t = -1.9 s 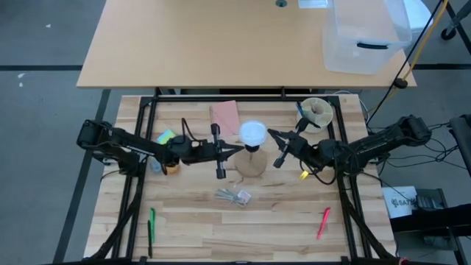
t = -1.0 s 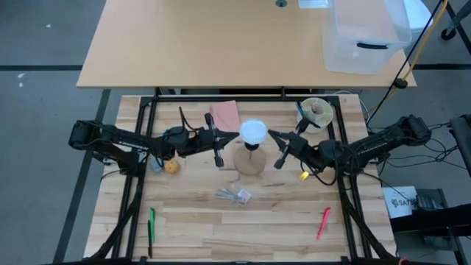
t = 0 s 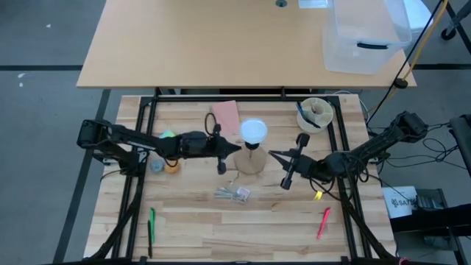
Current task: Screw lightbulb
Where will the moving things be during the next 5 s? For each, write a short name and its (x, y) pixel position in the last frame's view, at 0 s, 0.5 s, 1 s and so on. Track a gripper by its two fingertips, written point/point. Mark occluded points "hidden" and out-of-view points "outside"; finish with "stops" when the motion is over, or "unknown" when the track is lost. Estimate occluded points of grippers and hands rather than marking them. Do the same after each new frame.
robot's left gripper: (242, 145)/(242, 145) (250, 148)/(251, 154) (251, 143)/(253, 151) (254, 142)/(256, 150) (261, 147)/(262, 152) (261, 149)/(262, 150) (261, 149)/(261, 150) (261, 148)/(261, 149) (261, 148)/(261, 149) (261, 152)/(261, 153) (261, 155)/(261, 156)
robot's right gripper: (269, 151)/(269, 151) (267, 155)/(272, 145) (268, 154)/(272, 144) (268, 154)/(272, 144) (267, 154)/(271, 144) (261, 145)/(266, 138) (254, 144)/(263, 133) (245, 139)/(253, 129) (245, 137)/(250, 131) (245, 140)/(249, 133) (246, 143)/(248, 134)

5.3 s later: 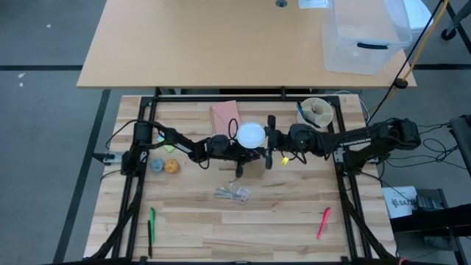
white light bulb: (251, 135) (254, 139) (256, 142) (254, 143) (255, 145) (254, 143) (254, 140) (255, 138) (253, 131) (252, 126) (251, 125)
robot's left gripper: (261, 160)/(261, 161) (261, 165)/(260, 167) (260, 168)/(260, 170) (260, 169)/(259, 170) (260, 169)/(260, 170) (260, 169)/(260, 170) (261, 166)/(260, 167) (261, 161)/(261, 163) (261, 149)/(261, 150) (259, 144)/(259, 145) (259, 143)/(259, 145)
robot's right gripper: (245, 145)/(246, 136) (248, 151)/(246, 142) (251, 153)/(248, 144) (250, 154)/(246, 141) (258, 156)/(253, 141) (271, 146)/(270, 129) (278, 147)/(280, 133) (271, 155)/(277, 141) (262, 154)/(272, 144) (252, 144)/(263, 135) (247, 137)/(257, 128)

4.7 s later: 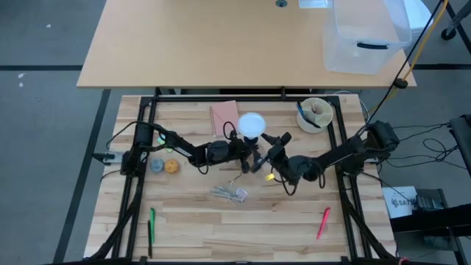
white light bulb: (252, 125) (251, 125) (250, 126) (251, 129) (253, 135) (251, 145) (252, 149) (253, 151) stops
lamp with round wooden base: (249, 155) (249, 155) (249, 155) (249, 156) (249, 161) (248, 168) (248, 171) (248, 173) stops
bundled power cord with tag: (230, 194) (230, 194) (230, 194) (230, 194) (230, 194) (229, 196) (227, 198) (225, 201) stops
robot's left gripper: (259, 144)/(259, 145) (259, 143)/(259, 144) (259, 144)/(259, 145) (260, 149)/(260, 150) (261, 156)/(261, 158) (259, 171)/(259, 172) (256, 178)/(255, 179) (255, 179)/(255, 180) (256, 179)/(255, 180) (256, 178)/(255, 179) (258, 175)/(258, 176)
robot's right gripper: (248, 141)/(259, 132) (245, 134)/(255, 125) (242, 131)/(249, 124) (243, 132)/(249, 126) (247, 141)/(250, 132) (244, 154)/(244, 144) (249, 165)/(246, 155) (249, 164)/(245, 154) (253, 165)/(248, 149) (264, 163)/(261, 147) (268, 165)/(268, 149)

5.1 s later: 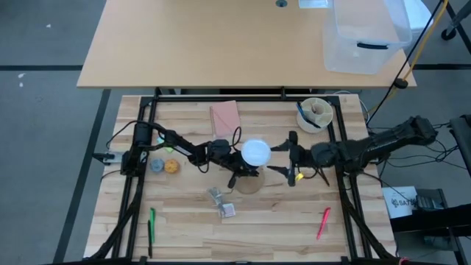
white light bulb: (256, 152) (256, 152) (255, 150) (254, 148) (253, 147) (251, 148) (247, 152) (249, 156) (249, 158) (252, 160) (251, 162)
robot's left gripper: (259, 174)/(258, 176) (260, 171)/(259, 172) (260, 169)/(260, 170) (261, 165)/(261, 166) (262, 163)/(262, 164) (261, 168)/(261, 169) (259, 174)/(259, 175) (255, 180)/(255, 181) (253, 182)/(253, 183) (251, 185)/(250, 185) (250, 186)/(249, 186)
robot's right gripper: (267, 166)/(268, 150) (261, 169)/(266, 154) (252, 163)/(258, 149) (247, 154)/(254, 142) (247, 153)/(252, 144) (245, 156)/(249, 147) (241, 161)/(244, 151) (240, 166)/(240, 157) (240, 168)/(239, 159) (242, 172)/(240, 165) (243, 175)/(239, 167)

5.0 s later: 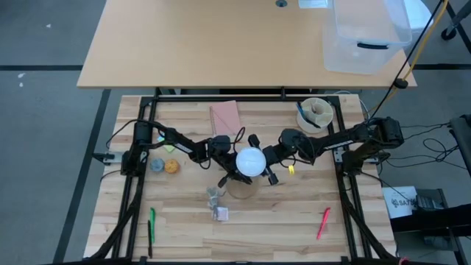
white light bulb: (251, 162) (249, 160) (251, 157) (253, 154) (255, 150) (255, 146) (255, 146) (253, 146) (253, 148) (249, 153) (244, 158)
lamp with round wooden base: (243, 180) (243, 180) (246, 178) (248, 175) (251, 173) (252, 171) (252, 170) (252, 170) (251, 171) (248, 173) (244, 177)
robot's left gripper: (250, 186)/(249, 186) (250, 185)/(249, 186) (251, 185)/(250, 185) (256, 178)/(255, 179) (261, 167)/(261, 168) (262, 162)/(261, 163) (262, 161)/(261, 163) (262, 161)/(261, 162) (261, 165)/(260, 166) (257, 173)/(257, 174) (254, 180)/(253, 181)
robot's right gripper: (243, 175)/(239, 167) (245, 175)/(239, 160) (254, 159)/(253, 142) (261, 162)/(263, 146) (268, 167)/(276, 153) (254, 162)/(266, 152) (247, 157)/(258, 146) (248, 153)/(254, 148) (248, 155)/(253, 149) (246, 160)/(251, 153) (241, 166)/(244, 158)

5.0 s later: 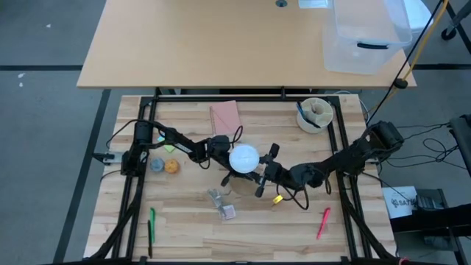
white light bulb: (244, 158) (238, 166) (241, 168) stops
lamp with round wooden base: (244, 177) (240, 183) stops
bundled power cord with tag: (222, 205) (215, 208) stops
robot's left gripper: (254, 180)/(253, 181) (247, 188)/(246, 189) (245, 192)/(244, 192) (245, 191)/(244, 192) (246, 190)/(245, 191) stops
robot's right gripper: (241, 166)/(244, 158) (237, 173)/(237, 165) (241, 180)/(237, 172) (244, 178)/(240, 171) (242, 176)/(238, 169) (241, 175)/(237, 166) (242, 175)/(236, 164) (241, 175)/(237, 167) (241, 174)/(236, 166) stops

